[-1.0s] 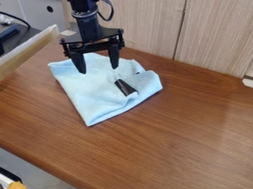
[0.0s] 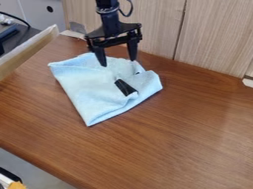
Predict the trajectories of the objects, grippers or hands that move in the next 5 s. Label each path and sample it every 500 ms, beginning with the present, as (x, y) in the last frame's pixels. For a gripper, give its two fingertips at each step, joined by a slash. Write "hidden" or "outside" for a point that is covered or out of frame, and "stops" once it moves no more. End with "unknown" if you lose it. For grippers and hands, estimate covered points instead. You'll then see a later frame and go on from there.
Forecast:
light blue cloth: (103, 85) (103, 85) (103, 85) (104, 85) (108, 86) (113, 86) (119, 85) (122, 84) (114, 90) (109, 92) (107, 92)
black robot gripper: (104, 66)/(133, 61) (121, 70)/(148, 65) (131, 77)/(157, 73) (134, 78)/(148, 75) (139, 76)/(149, 74) (143, 75)/(150, 73) (142, 65)/(148, 63) (135, 58)/(141, 57) (111, 72)/(118, 70) (98, 83)/(106, 81) (94, 93)/(101, 91)

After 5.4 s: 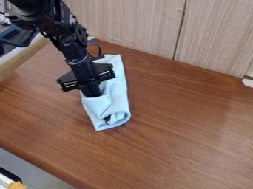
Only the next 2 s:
light blue cloth: (105, 92) (107, 93) (109, 93) stops
black robot gripper: (90, 101)/(97, 99) (83, 103)/(102, 97) (79, 100)/(108, 92) (78, 84)/(109, 76) (78, 75)/(110, 66)

